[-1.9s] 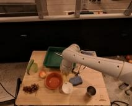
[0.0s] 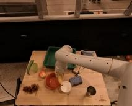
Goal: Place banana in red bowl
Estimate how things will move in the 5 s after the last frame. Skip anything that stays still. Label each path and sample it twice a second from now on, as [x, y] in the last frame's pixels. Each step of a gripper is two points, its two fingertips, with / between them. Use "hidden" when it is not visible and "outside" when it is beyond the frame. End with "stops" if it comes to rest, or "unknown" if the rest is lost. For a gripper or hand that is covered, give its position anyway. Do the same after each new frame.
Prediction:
yellow banana: [60, 79] [59, 79] [58, 79] [58, 78] [57, 78] [57, 78] [56, 78] [56, 78] [57, 79] [54, 82] [54, 82]
robot's right gripper: [59, 78]/[58, 78] [58, 78]/[57, 78] [57, 78]/[57, 78] [57, 77]/[56, 77] [57, 77]/[56, 77] [56, 77]/[55, 77] [55, 77]/[54, 77] [59, 76]/[50, 79] [62, 76]/[48, 79] stops

